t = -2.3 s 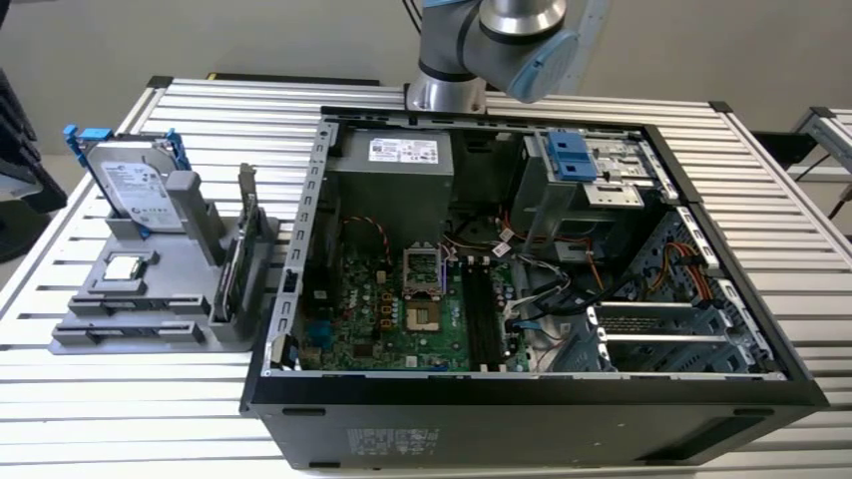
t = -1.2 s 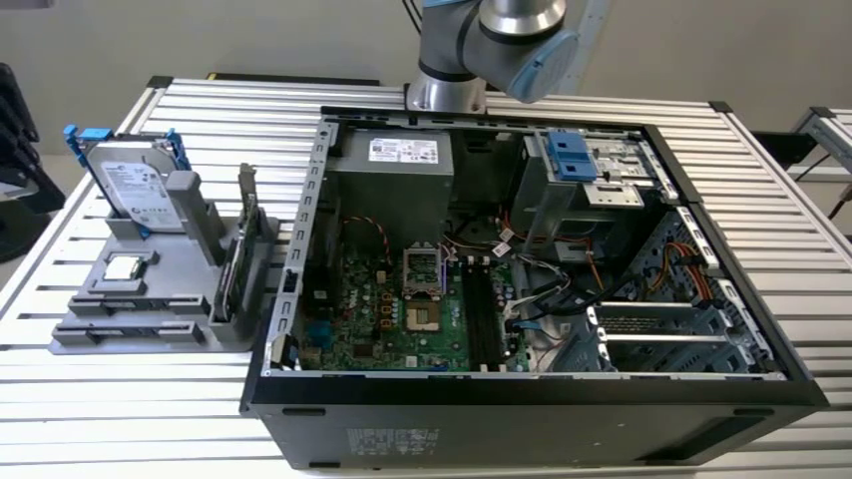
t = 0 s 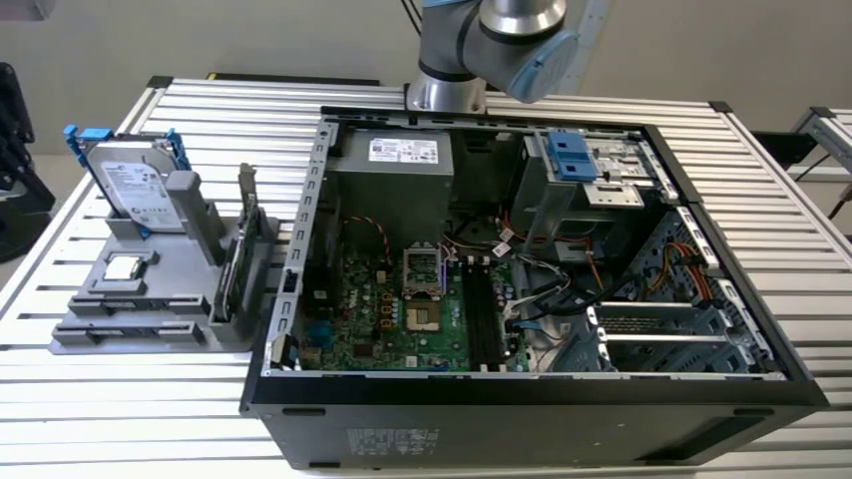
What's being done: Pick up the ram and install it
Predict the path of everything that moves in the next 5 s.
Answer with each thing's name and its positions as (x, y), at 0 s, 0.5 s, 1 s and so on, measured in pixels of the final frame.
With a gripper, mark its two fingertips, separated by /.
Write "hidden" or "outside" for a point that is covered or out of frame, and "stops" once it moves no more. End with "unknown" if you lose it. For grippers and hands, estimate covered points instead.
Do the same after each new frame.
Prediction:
gripper: (40, 209)/(40, 209) (39, 209)/(39, 209) (39, 209)/(39, 209) (39, 210)/(39, 210) (39, 210)/(39, 210) (38, 210)/(38, 210) (38, 210)/(38, 210) (38, 210)/(38, 210) (38, 210)/(38, 210) outside/(59, 163) outside/(59, 164)

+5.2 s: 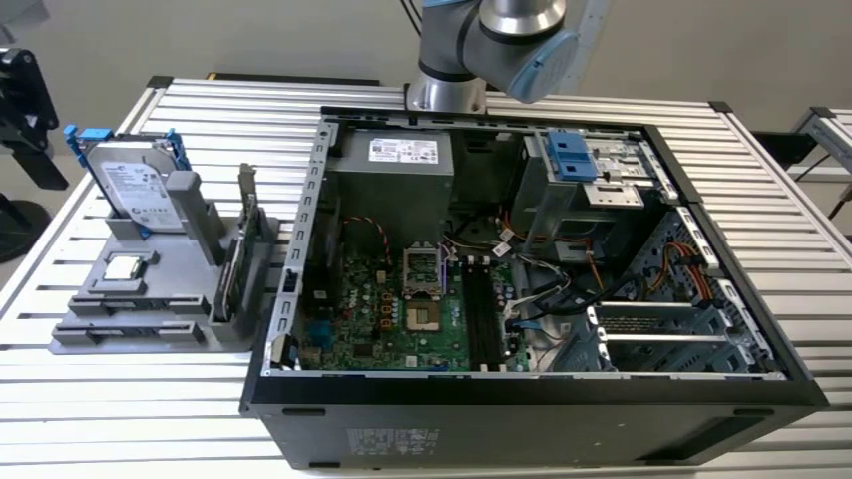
gripper: outside/(59, 164) outside/(60, 165) outside/(62, 167) outside/(63, 168) (0, 247)/(65, 171) (3, 249)/(67, 172) (6, 251)/(69, 174) (9, 253)/(71, 176) (11, 255)/(73, 178) stops

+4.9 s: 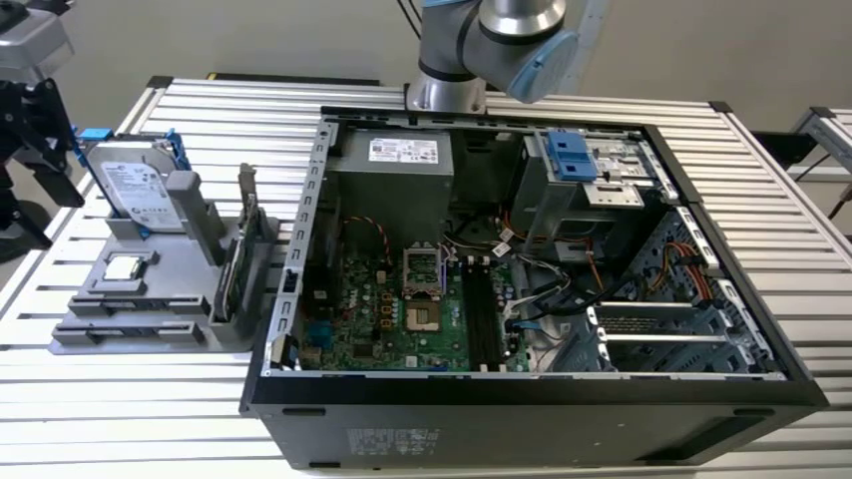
gripper: (15, 259)/(76, 182) (18, 261)/(78, 185) (20, 263)/(79, 187) (22, 265)/(81, 189) (24, 267)/(82, 191) (26, 269)/(84, 193) (29, 272)/(86, 196) (31, 274)/(87, 198) (33, 276)/(89, 200) (36, 279)/(91, 203) (40, 282)/(93, 207)

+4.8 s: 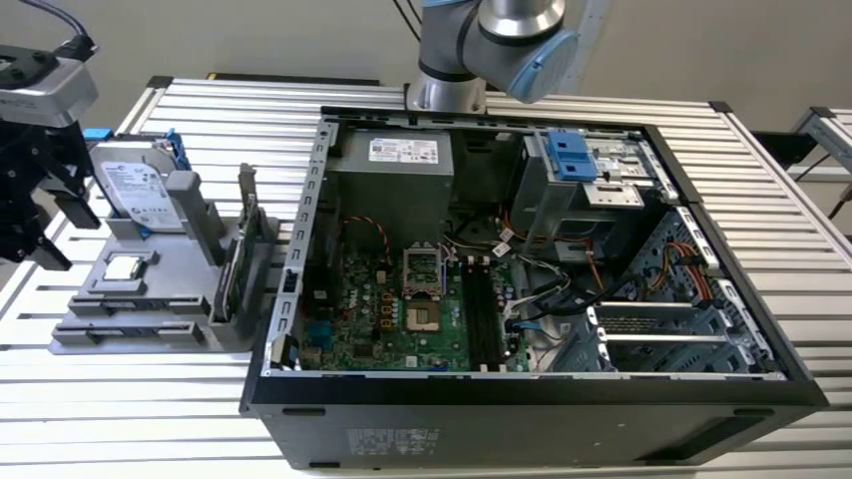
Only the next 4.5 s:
gripper: (38, 281)/(93, 205) (41, 284)/(95, 209) (44, 286)/(97, 211) (47, 289)/(99, 214) (49, 291)/(101, 217) (52, 294)/(103, 219) (55, 297)/(105, 223) (59, 300)/(108, 226) stops

